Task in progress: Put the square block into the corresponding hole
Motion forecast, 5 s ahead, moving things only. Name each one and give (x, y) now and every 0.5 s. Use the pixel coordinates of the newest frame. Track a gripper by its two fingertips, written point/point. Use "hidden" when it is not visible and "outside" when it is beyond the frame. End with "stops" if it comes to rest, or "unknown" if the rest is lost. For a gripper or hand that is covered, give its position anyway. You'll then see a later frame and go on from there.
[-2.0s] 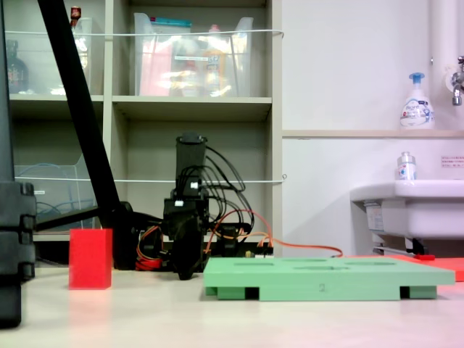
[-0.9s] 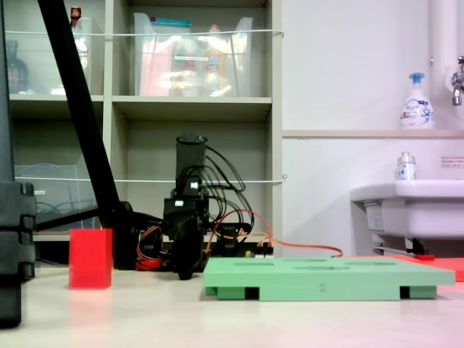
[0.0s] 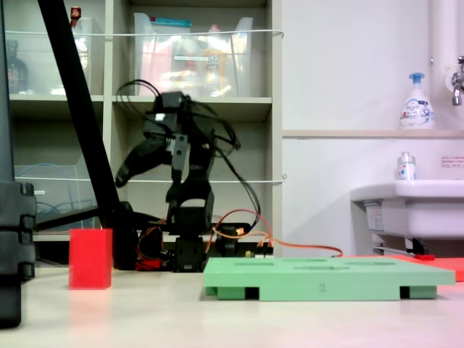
red square block: (91, 259) (91, 259) (91, 259) (91, 259) (91, 259) (96, 258) (100, 256) (103, 255) (159, 205) (228, 201) (245, 218)
black robot gripper: (119, 184)/(176, 184) (84, 180)/(151, 211) (65, 191)/(138, 228) (60, 217)/(136, 253) (52, 235)/(130, 272) (60, 255)/(121, 265) (73, 258)/(124, 260) (79, 257)/(127, 258) (138, 204)/(182, 207) (205, 201)/(250, 203) (223, 220)/(268, 221)

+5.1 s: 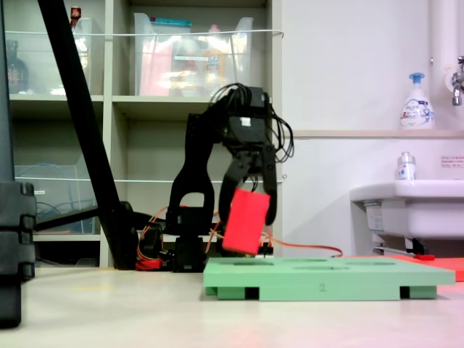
red square block: (246, 221) (249, 229) (250, 229) (254, 228) (256, 235) (258, 244) (259, 253) (254, 258) stops
black robot gripper: (224, 223)/(269, 223) (227, 231)/(272, 231) (228, 231)/(273, 231) (231, 229)/(276, 230) (233, 236)/(279, 237) (235, 246)/(280, 246) (231, 240)/(281, 243) (202, 178)/(274, 195) (193, 200)/(247, 214) (189, 243)/(214, 250) (185, 277)/(188, 278)

